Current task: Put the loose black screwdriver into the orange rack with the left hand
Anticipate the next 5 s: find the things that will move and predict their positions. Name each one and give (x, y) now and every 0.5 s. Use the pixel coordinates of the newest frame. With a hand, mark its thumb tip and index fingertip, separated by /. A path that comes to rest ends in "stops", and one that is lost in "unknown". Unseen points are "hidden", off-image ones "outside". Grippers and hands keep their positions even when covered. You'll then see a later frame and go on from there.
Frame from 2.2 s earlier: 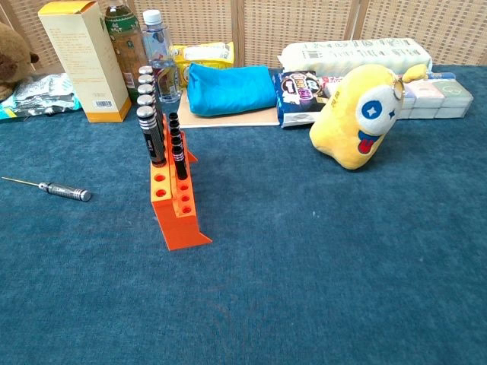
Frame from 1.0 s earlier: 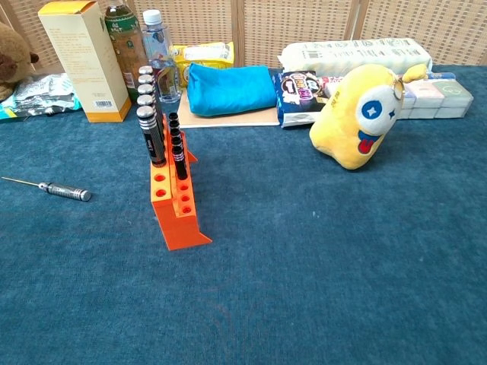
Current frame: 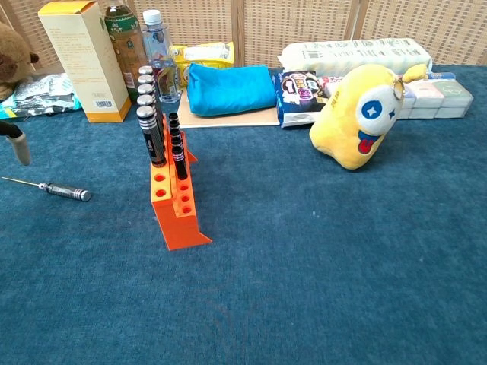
black screwdriver: (56, 189) (56, 189) (56, 189) (56, 189) (56, 189) (57, 189) (55, 177) (24, 146) (5, 129) (16, 119) (38, 81)
left robot hand: (0, 185)/(27, 164) (41, 192)/(64, 173) (56, 195)/(79, 178) (67, 199)/(88, 184) (72, 202)/(92, 187) (68, 205)/(82, 196) (58, 192)/(73, 184) (34, 168)/(50, 160) outside outside outside

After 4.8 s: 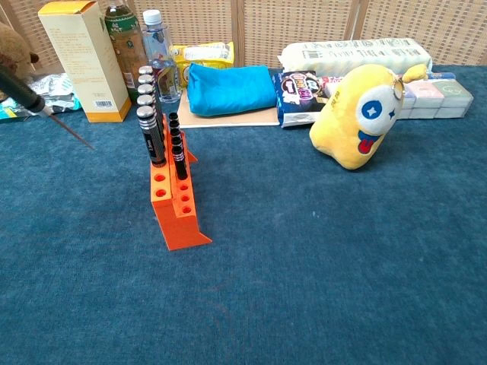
black screwdriver: (24, 94) (59, 62) (78, 63) (87, 72) (88, 84) (93, 87) (98, 90) (100, 89) (100, 94) (101, 100) (105, 109)
left robot hand: outside (18, 43)/(37, 13) (41, 43)/(58, 12) (51, 52)/(68, 24) (53, 64)/(71, 37) (59, 69)/(76, 43) (66, 72)/(83, 47) (70, 70)/(86, 46) (70, 75)/(87, 52) (74, 82)/(91, 59) (78, 93)/(94, 70)

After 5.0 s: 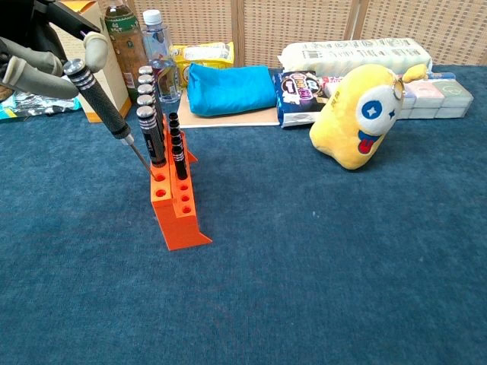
black screwdriver: (105, 109) (115, 115) (128, 122) (152, 151) (167, 154) stops
left robot hand: (78, 93)/(94, 70) (89, 96)/(105, 76) (102, 96)/(119, 78) (116, 95)/(142, 80) (130, 77)/(159, 59) (181, 60)/(202, 46) (236, 37)/(213, 65) (242, 51)/(199, 82) (259, 97)/(215, 88) (255, 120)/(208, 90) (255, 135)/(207, 101)

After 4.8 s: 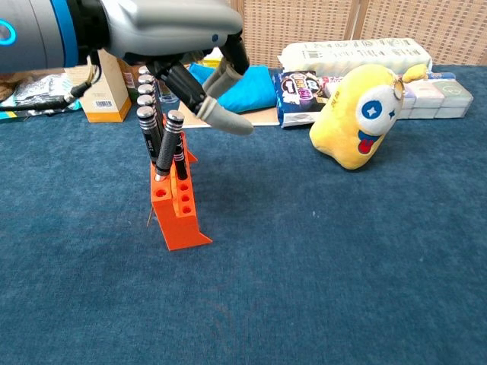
left robot hand: (253, 129)/(205, 95) (259, 143)/(210, 110) (255, 149)/(205, 117) (242, 148)/(194, 117) (231, 145)/(184, 115) (227, 141)/(182, 111) (237, 138)/(193, 109) (239, 157)/(195, 125) (226, 154)/(185, 121) (219, 143)/(181, 110) (231, 155)/(195, 119)

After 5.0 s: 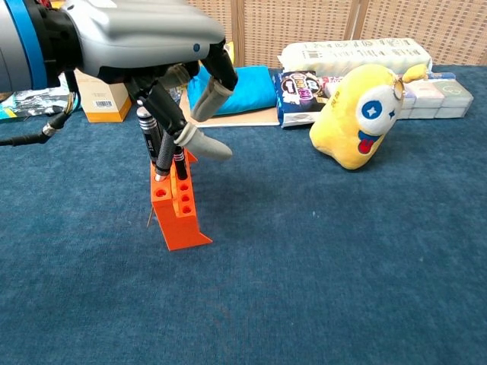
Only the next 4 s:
black screwdriver: (166, 154) (164, 154) (163, 155) (161, 155) (159, 156) (160, 156) (161, 156) (156, 155) (155, 158)
left robot hand: (231, 155)/(195, 119) (215, 152)/(181, 115) (206, 151)/(178, 114) (197, 151)/(174, 113) (188, 151)/(166, 113) (188, 142)/(164, 104) (195, 153)/(175, 114) (183, 163)/(166, 124) (172, 152)/(159, 113)

